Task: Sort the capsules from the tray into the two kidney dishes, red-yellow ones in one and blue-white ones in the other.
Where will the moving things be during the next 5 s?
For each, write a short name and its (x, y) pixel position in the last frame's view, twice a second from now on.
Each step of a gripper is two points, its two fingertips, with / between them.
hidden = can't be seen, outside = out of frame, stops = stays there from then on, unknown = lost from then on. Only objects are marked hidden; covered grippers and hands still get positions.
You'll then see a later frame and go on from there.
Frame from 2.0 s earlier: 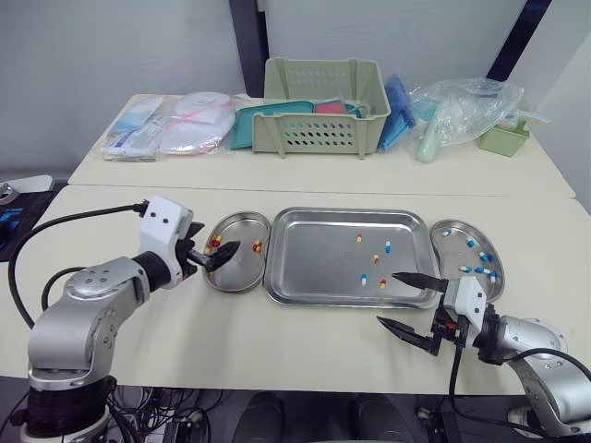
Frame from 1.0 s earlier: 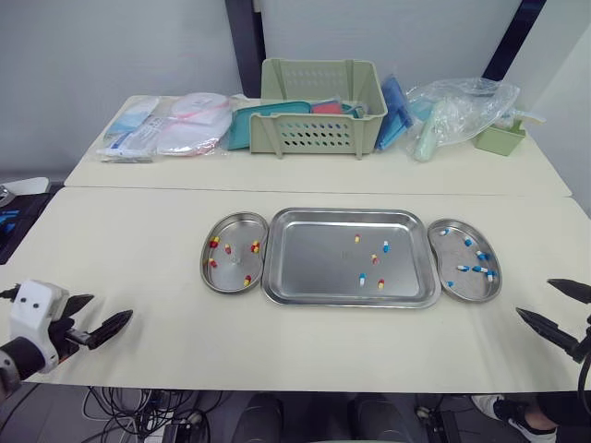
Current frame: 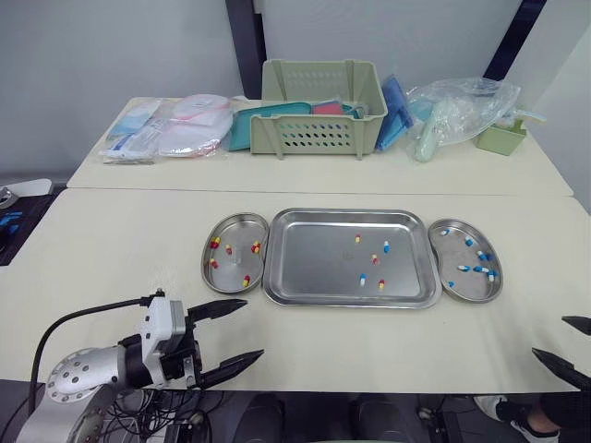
blue-white capsule: (363, 279) hidden hidden hidden hidden hidden (437, 272) (463, 275) (465, 283) (462, 281) (451, 274)
left gripper: (248, 302)/(265, 350) (255, 301)/(271, 350) (261, 300)/(277, 351) (267, 299)/(283, 351) (271, 297)/(287, 347) (277, 295)/(291, 349) (288, 292)/(299, 352) (292, 286)/(305, 345) (222, 258)/(249, 295) (119, 295)/(159, 308) (85, 306)/(129, 313)
right gripper: (561, 318)/(531, 348) (485, 301)/(462, 325) (409, 284)/(393, 301) (362, 274)/(353, 286) (361, 275)/(355, 284) (373, 275)/(370, 280) (436, 271)/(435, 276) (480, 255)/(465, 265) (487, 247)/(462, 271) (510, 278)/(484, 307) (515, 291)/(491, 325)

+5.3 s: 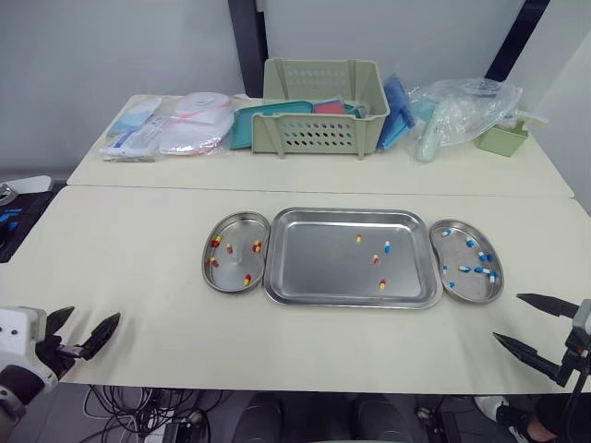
red-yellow capsule: (382, 284) (382, 284) (382, 284) (382, 284) (382, 284) (382, 284) (382, 284) (382, 284) (384, 284) (373, 268) hidden
left gripper: (75, 306)/(120, 313) (76, 307)/(120, 316) (179, 289)/(207, 323) (277, 268)/(295, 310) (356, 273)/(362, 305) (371, 272)/(376, 296) (384, 271)/(387, 289) (387, 271)/(390, 291) (390, 276)/(392, 290) (375, 264)/(377, 273) (318, 249)/(320, 257)
right gripper: (515, 295)/(492, 332) (516, 293)/(489, 328) (458, 288)/(437, 332) (455, 296)/(431, 336) (449, 293)/(423, 331) (449, 299)/(423, 336) (449, 304)/(422, 341) (447, 306)/(419, 343) (447, 305)/(417, 341) (444, 299)/(415, 336) (427, 294)/(405, 335)

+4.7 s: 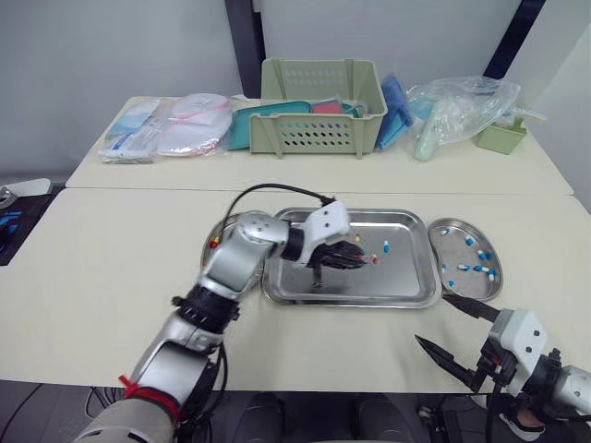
red-yellow capsule: (364, 258) hidden hidden (215, 247) stops
left gripper: (365, 253)/(367, 263) (286, 247)/(288, 253) (233, 238)/(243, 245) (213, 232)/(239, 245) (173, 242)/(204, 257) (132, 252)/(169, 269) (81, 290)/(123, 302) (84, 293)/(127, 306) (189, 272)/(223, 296) (295, 251)/(319, 285) (351, 245)/(368, 274)
right gripper: (441, 295)/(414, 334) (417, 292)/(399, 336) (400, 289)/(390, 336) (409, 284)/(397, 330) (463, 276)/(445, 317) (517, 268)/(493, 304) (561, 298)/(535, 330) (548, 296)/(521, 330) (497, 298)/(469, 330) (447, 299)/(418, 331) (437, 302)/(406, 333)

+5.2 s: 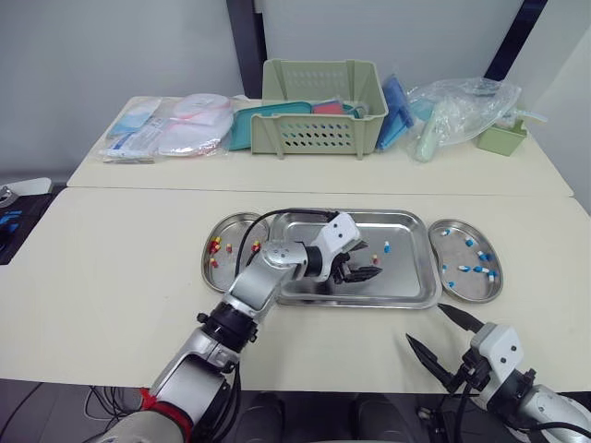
red-yellow capsule: (376, 259) (376, 259) hidden hidden hidden hidden (251, 277) stops
left gripper: (368, 245)/(382, 269) (378, 248)/(390, 272) (384, 256)/(388, 264) (316, 247)/(320, 253) (248, 238)/(253, 243) (225, 234)/(244, 244) (212, 229)/(246, 249) (143, 268)/(182, 283) (74, 308)/(119, 317) (64, 310)/(110, 318) (88, 312)/(133, 321)
right gripper: (437, 304)/(405, 333) (431, 301)/(399, 330) (429, 301)/(396, 329) (408, 293)/(384, 330) (386, 285)/(371, 331) (376, 281)/(365, 328) (377, 279)/(364, 325) (469, 275)/(447, 313) (561, 270)/(530, 301) (560, 284)/(529, 317) (464, 291)/(434, 323)

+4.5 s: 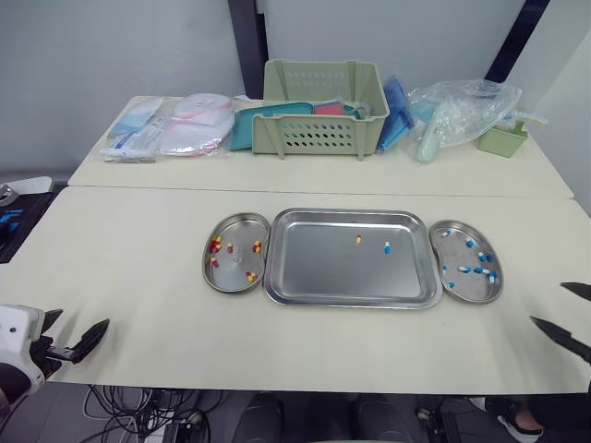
red-yellow capsule: (358, 239) (358, 239) (358, 239) (358, 239) (358, 239) hidden hidden hidden hidden hidden (223, 247)
left gripper: (64, 310)/(110, 318) (88, 312)/(133, 321) (161, 285)/(197, 307) (242, 258)/(272, 281) (320, 236)/(348, 250) (346, 233)/(364, 242) (357, 235)/(366, 240) (314, 232)/(318, 235) (235, 225)/(238, 229) (232, 237)/(236, 240) (209, 231)/(246, 243)
right gripper: (560, 284)/(529, 317) (464, 291)/(434, 323) (451, 295)/(421, 327) (448, 297)/(417, 329) (439, 300)/(406, 329) (434, 299)/(401, 328) (431, 298)/(397, 327) (416, 297)/(389, 333) (394, 296)/(376, 342) (379, 288)/(365, 336) (379, 287)/(365, 334)

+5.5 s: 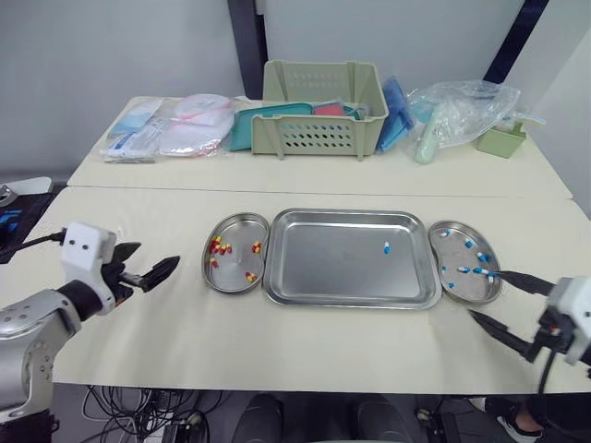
blue-white capsule: (387, 247) (387, 247) (387, 247) (387, 247) (387, 247) hidden hidden hidden hidden hidden (453, 280)
left gripper: (141, 244)/(180, 256) (109, 293)/(148, 306) (177, 306)/(205, 338) (242, 298)/(264, 342) (258, 292)/(280, 336) (262, 290)/(285, 334) (267, 289)/(290, 332) (273, 288)/(295, 334) (280, 289)/(299, 338) (286, 284)/(301, 341) (284, 276)/(303, 327)
right gripper: (492, 272)/(466, 309) (544, 283)/(513, 313) (569, 297)/(537, 325) (518, 301)/(488, 333) (441, 294)/(415, 328) (418, 273)/(401, 294) (396, 252)/(387, 261) (396, 242)/(391, 246) (411, 238)/(407, 242) (464, 257)/(461, 259) (480, 257)/(458, 259)

